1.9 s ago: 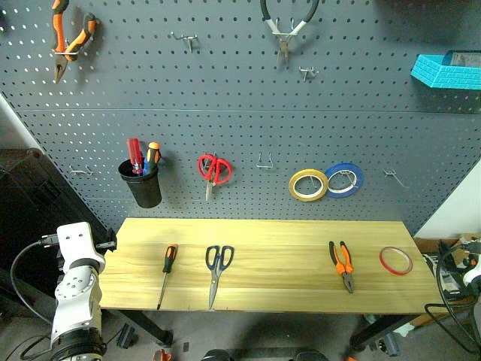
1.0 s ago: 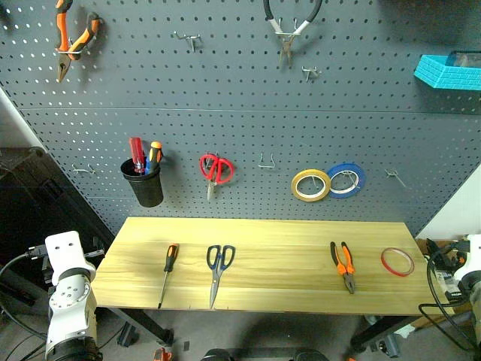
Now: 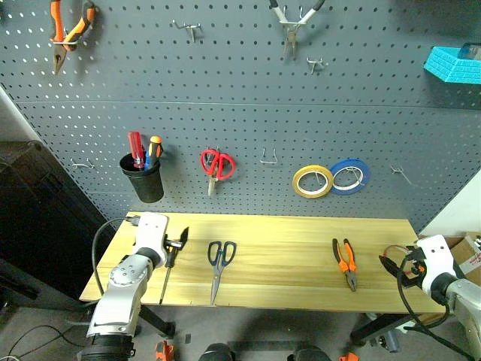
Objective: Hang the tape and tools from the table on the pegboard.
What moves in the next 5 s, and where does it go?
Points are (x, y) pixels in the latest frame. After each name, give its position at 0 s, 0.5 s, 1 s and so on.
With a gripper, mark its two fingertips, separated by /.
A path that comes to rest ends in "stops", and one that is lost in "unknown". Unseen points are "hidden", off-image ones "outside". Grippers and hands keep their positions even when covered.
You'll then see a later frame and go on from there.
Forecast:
red tape roll: (400, 259) (393, 238) (396, 233) (409, 226) (431, 216) (450, 160) (428, 151) (416, 145) stops
orange and black pliers: (346, 264) (340, 247) (342, 240) (344, 238) (347, 237) (347, 235) (347, 235) (342, 231) stops
blue-handled scissors: (219, 268) (210, 263) (208, 257) (209, 253) (210, 250) (210, 248) (210, 248) (205, 248) (205, 246) stops
black and orange screwdriver: (169, 267) (156, 265) (151, 259) (152, 255) (154, 252) (153, 251) (153, 250) (148, 251) (149, 249) stops
left gripper: (153, 222)/(188, 226) (250, 211)/(265, 239) (263, 216)/(276, 247) (272, 213)/(284, 247) (283, 207)/(295, 243) (288, 198)/(301, 234) (287, 179)/(307, 210) (247, 191)/(261, 220) (245, 207)/(255, 239) (247, 213)/(255, 247) (235, 204)/(245, 237)
right gripper: (379, 256)/(409, 245) (378, 242)/(405, 235) (373, 235)/(398, 230) (386, 230)/(403, 227) (408, 223)/(416, 222) (421, 167)/(429, 166) (397, 168)/(412, 167) (352, 222)/(379, 219) (335, 225)/(360, 221) (332, 224)/(350, 221) (333, 225)/(348, 222)

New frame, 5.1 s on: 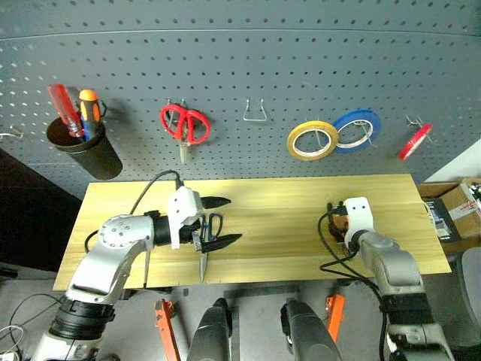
orange and black pliers: (342, 230) (279, 152) (264, 79) (263, 83) (263, 88) (264, 94) (260, 88) (257, 92) (254, 96) stops
left gripper: (232, 202)/(243, 235) (189, 182)/(209, 207) (175, 160)/(203, 181) (179, 156)/(209, 176) (184, 151)/(214, 171) (191, 157)/(220, 175) (192, 178)/(221, 192) (185, 207)/(216, 215) (179, 236)/(211, 238) (188, 244)/(218, 243) (192, 243)/(202, 243)
right gripper: (333, 225)/(348, 223) (267, 157)/(285, 153) (250, 86)/(269, 83) (249, 89)/(268, 86) (248, 92)/(266, 90) (249, 95)/(267, 93) (249, 130)/(266, 120) (252, 195)/(268, 174) (256, 261)/(270, 228) (256, 271)/(271, 233) (261, 246)/(277, 214)

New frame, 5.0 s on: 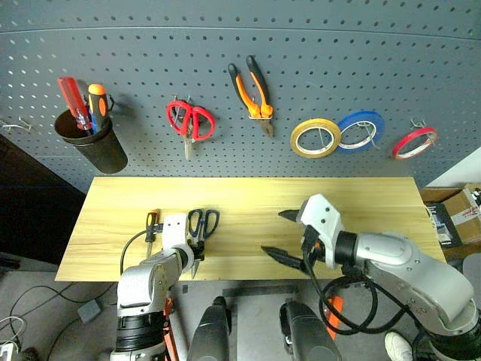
blue-handled scissors: (201, 238) (201, 241) (206, 190) (199, 160) (190, 144) (189, 149) (184, 134) (189, 135) (182, 136) stops
black and orange screwdriver: (150, 241) (148, 242) (149, 241) (150, 240) (150, 241) (150, 240) (148, 241) (149, 239) (145, 242) (137, 226) (123, 184)
left gripper: (192, 243)/(202, 243) (195, 251)/(202, 251) (198, 202)/(205, 205) (191, 174)/(198, 179) (182, 161)/(191, 165) (183, 165)/(191, 167) (146, 238)/(182, 241) (129, 232)/(159, 233) (135, 234)/(154, 233) (133, 217)/(143, 218) (120, 174)/(132, 177)
right gripper: (261, 246)/(277, 214) (271, 229)/(292, 199) (277, 224)/(295, 187) (278, 223)/(295, 185) (277, 221)/(293, 183) (268, 207)/(286, 166) (270, 241)/(287, 210) (244, 247)/(264, 217) (235, 238)/(254, 206) (234, 227)/(253, 191) (235, 216)/(251, 171)

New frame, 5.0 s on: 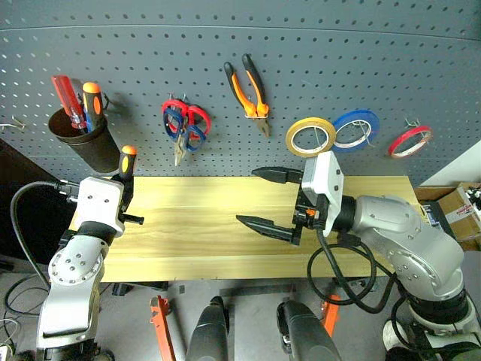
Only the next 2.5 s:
red tape roll: (410, 141) (420, 150) (417, 154) (415, 155) (413, 157) (392, 165)
orange and black pliers: (251, 96) (265, 99) (265, 103) (265, 105) (266, 108) (257, 125)
blue-handled scissors: (182, 134) (198, 132) (202, 135) (202, 137) (202, 139) (201, 153)
black and orange screwdriver: (123, 184) (80, 99) (59, 54) (88, 86) hidden (125, 143)
left gripper: (120, 174)/(132, 177) (73, 95)/(84, 95) (47, 49)/(65, 45) (81, 78)/(95, 76) (125, 47)/(175, 62) (149, 168)/(187, 172)
right gripper: (235, 216)/(251, 171) (238, 199)/(250, 155) (233, 197)/(247, 153) (233, 198)/(247, 154) (252, 196)/(267, 154) (301, 206)/(327, 189)

